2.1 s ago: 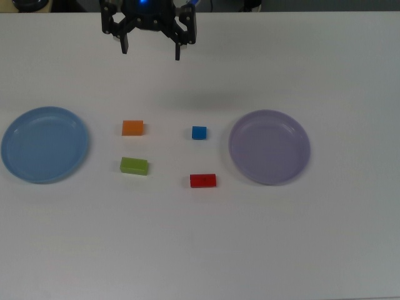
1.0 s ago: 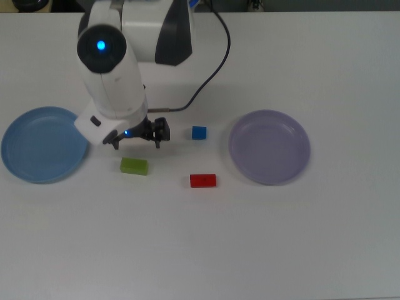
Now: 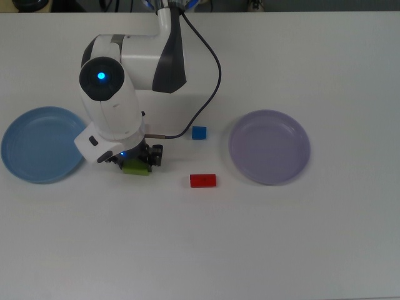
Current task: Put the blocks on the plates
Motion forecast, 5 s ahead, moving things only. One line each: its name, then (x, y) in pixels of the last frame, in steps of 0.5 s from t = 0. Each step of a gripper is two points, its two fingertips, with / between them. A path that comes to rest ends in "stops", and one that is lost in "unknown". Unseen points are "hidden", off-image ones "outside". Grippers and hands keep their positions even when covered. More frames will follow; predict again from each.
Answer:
green block: (136, 166) (66, 151) (51, 150) (53, 154) stops
orange block: hidden (132, 128) (132, 128) (132, 128) (132, 128) (132, 128) (132, 129) (100, 127) (63, 130) (58, 138) (57, 134)
gripper: (125, 167)/(150, 169) (61, 150)/(87, 158) (42, 147)/(65, 155) (37, 145)/(69, 155) (70, 126)/(106, 131) (110, 124)/(144, 124) (121, 130)/(146, 129) (90, 126)/(111, 128) (55, 133)/(75, 136) (44, 135)/(71, 139) (73, 147)/(110, 149)

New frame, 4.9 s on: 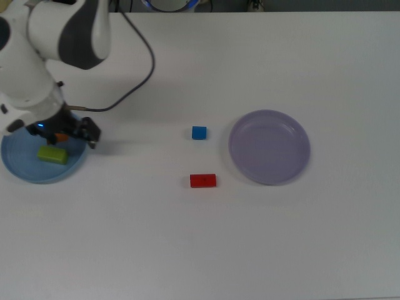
red block: (203, 181) (203, 181) (203, 181) (203, 181) (203, 181) (201, 180) (250, 159) (262, 154) (263, 156) stops
gripper: (56, 141)/(91, 145) (150, 154)/(188, 151) (178, 171)/(215, 168) (184, 177)/(221, 174) (186, 180)/(220, 177) (188, 181)/(214, 179) (234, 160)/(261, 156) (252, 153)/(277, 149) (245, 151)/(280, 146) (186, 134)/(224, 137) (179, 126)/(214, 127)

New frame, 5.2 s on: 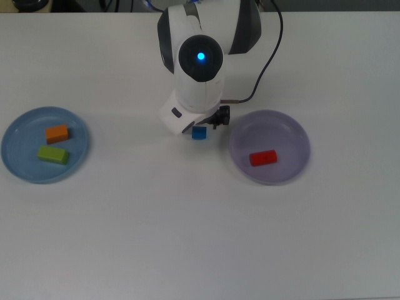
blue cube: (199, 133) (199, 133) (197, 134) (219, 129) (252, 124) (257, 136) stops
gripper: (181, 125)/(214, 126) (188, 127)/(207, 126) (188, 131)/(203, 130) (191, 128)/(207, 127) (248, 120)/(263, 116) (248, 135)/(266, 131) (238, 129)/(274, 123) (184, 64)/(227, 68) (128, 12)/(176, 20) (103, 11)/(153, 19) (101, 12)/(152, 18)

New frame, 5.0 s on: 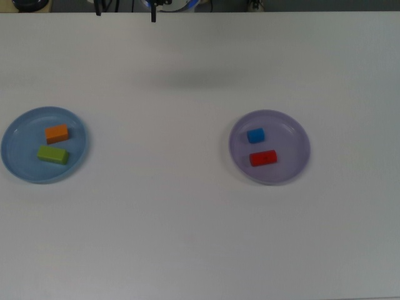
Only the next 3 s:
gripper: (101, 12)/(152, 18) outside/(141, 4) outside/(138, 3) outside/(151, 7) (96, 1)/(146, 11) (100, 1)/(150, 11) (104, 1)/(152, 12)

